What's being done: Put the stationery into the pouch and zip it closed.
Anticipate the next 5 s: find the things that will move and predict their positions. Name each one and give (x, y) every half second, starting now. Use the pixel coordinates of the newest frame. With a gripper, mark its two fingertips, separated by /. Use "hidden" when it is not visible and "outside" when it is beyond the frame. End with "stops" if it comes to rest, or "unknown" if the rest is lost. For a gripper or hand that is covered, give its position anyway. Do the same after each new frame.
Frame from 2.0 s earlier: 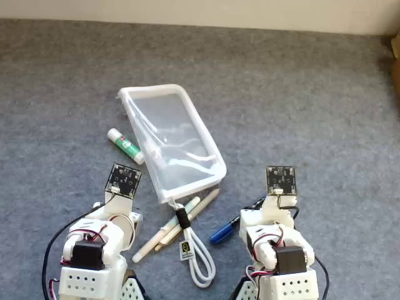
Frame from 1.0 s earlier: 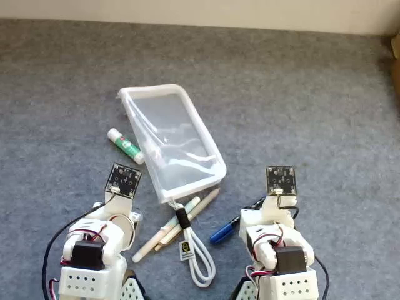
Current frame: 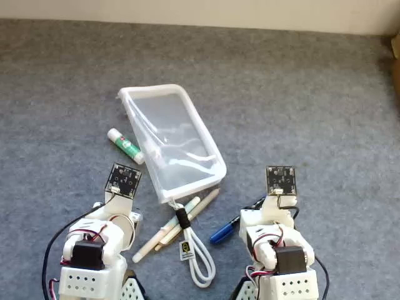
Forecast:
right gripper: (251, 211)/(258, 211) (252, 201)/(258, 201) (254, 191)/(259, 190) (246, 185)/(252, 183) (224, 191)/(230, 188) (181, 216)/(188, 212) (177, 226)/(193, 217) (177, 231)/(196, 220) (179, 233)/(198, 223) (181, 233)/(197, 224) (182, 231)/(193, 225)

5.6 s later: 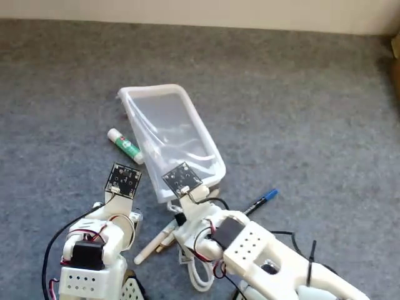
translucent zipper pouch: (173, 141) (173, 140) (173, 140) (173, 139) (173, 137) (174, 136) (164, 132) (164, 134) (158, 136) (156, 137) (161, 134)
left gripper: (115, 216)/(121, 217) (110, 211)/(127, 210) (106, 205)/(132, 202) (101, 200)/(138, 195) (108, 195)/(153, 194) (114, 191)/(169, 194) (112, 188)/(129, 187) (109, 185)/(116, 186) (105, 184)/(111, 185) (104, 185)/(110, 185) (101, 184)/(127, 182)
right gripper: (184, 229)/(189, 226) (183, 223)/(189, 219) (182, 216)/(188, 213) (181, 210)/(187, 206) (181, 210)/(187, 206) (181, 210)/(187, 206) (181, 210)/(187, 206) (201, 202)/(206, 199) (220, 194)/(226, 190) (225, 189)/(232, 185) (218, 189)/(231, 184)

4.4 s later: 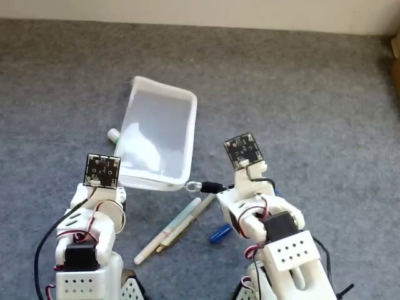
translucent zipper pouch: (157, 136) (159, 135) (165, 131) (161, 128) (151, 136) (140, 139) (138, 125) (127, 103) (130, 92) (131, 97) (131, 99)
left gripper: (104, 184)/(111, 185) (102, 185)/(121, 183) (103, 180)/(133, 177) (107, 171)/(116, 171) (98, 172)/(104, 173) (86, 163)/(91, 164) (86, 130)/(91, 131) (78, 98)/(84, 99) (82, 80)/(88, 80) (92, 78)/(97, 79) (91, 79)/(97, 80)
right gripper: (226, 192)/(231, 188) (220, 188)/(232, 183) (212, 194)/(229, 187) (208, 199)/(233, 187) (221, 184)/(238, 177) (221, 184)/(238, 176) (221, 184)/(238, 176) (221, 184)/(238, 176) (221, 184)/(238, 176) (221, 184)/(238, 176) (211, 181)/(235, 171)

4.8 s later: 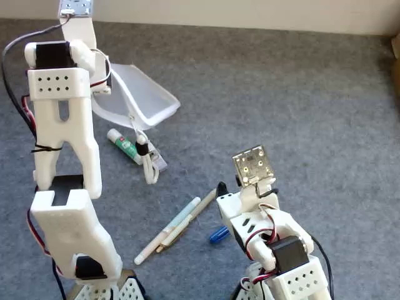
translucent zipper pouch: (131, 99) (131, 100) (131, 100) (131, 100) (131, 100) (129, 101) (128, 110) (127, 116) (124, 117) (117, 119) (107, 121)
left gripper: (91, 79)/(97, 79) (91, 80)/(97, 80) (91, 80)/(97, 80) (91, 80)/(97, 80) (92, 81)/(97, 81) (93, 93)/(98, 94) (87, 102)/(92, 105) (85, 110)/(90, 113) (82, 114)/(87, 117) (71, 117)/(77, 119) (59, 124)/(65, 124)
right gripper: (221, 184)/(238, 176) (197, 177)/(231, 164) (150, 148)/(184, 128) (132, 135)/(162, 109) (139, 135)/(160, 112) (145, 139)/(152, 130) (149, 147)/(155, 140) (150, 152)/(155, 146) (150, 149)/(156, 142) (153, 141)/(166, 130) (179, 141)/(200, 127)

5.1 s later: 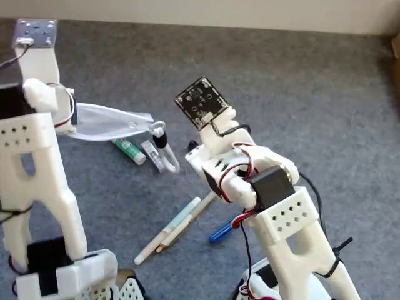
translucent zipper pouch: (105, 122) (97, 126) (89, 121) (91, 123) (92, 126) (92, 127) (92, 127) (93, 131) (95, 135) (95, 136) (96, 139)
left gripper: (57, 126)/(63, 125) (49, 138)/(54, 137) (45, 137)/(51, 136) (46, 140)/(52, 138) (47, 143)/(53, 141) (47, 143)/(53, 141) (47, 143)/(53, 141) (49, 147)/(54, 145) (51, 152)/(56, 150) (51, 152)/(57, 151) (53, 157)/(59, 155)
right gripper: (191, 144)/(211, 132) (219, 161)/(242, 156) (249, 177)/(273, 178) (249, 185)/(272, 189) (249, 193)/(271, 200) (255, 190)/(275, 201) (258, 187)/(277, 200) (257, 193)/(276, 206) (259, 197)/(277, 210) (260, 198)/(276, 210) (259, 199)/(270, 208)

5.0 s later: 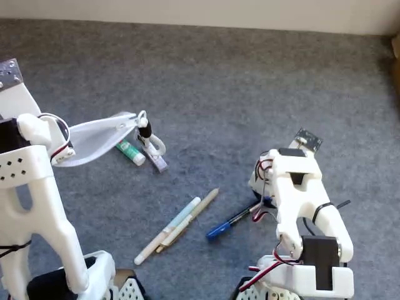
blue and black marker: (241, 216) (242, 218) (242, 225) (239, 220) (234, 215) (229, 211) (224, 200) (217, 189) (212, 175) (197, 163) (171, 142)
right gripper: (259, 199)/(270, 208) (258, 199)/(265, 207) (255, 202)/(261, 208) (250, 192)/(257, 196) (243, 185)/(251, 188) (236, 180)/(244, 183) (229, 169)/(237, 172) (222, 157)/(230, 160) (217, 142)/(226, 144) (201, 129)/(211, 131) (167, 114)/(181, 114)

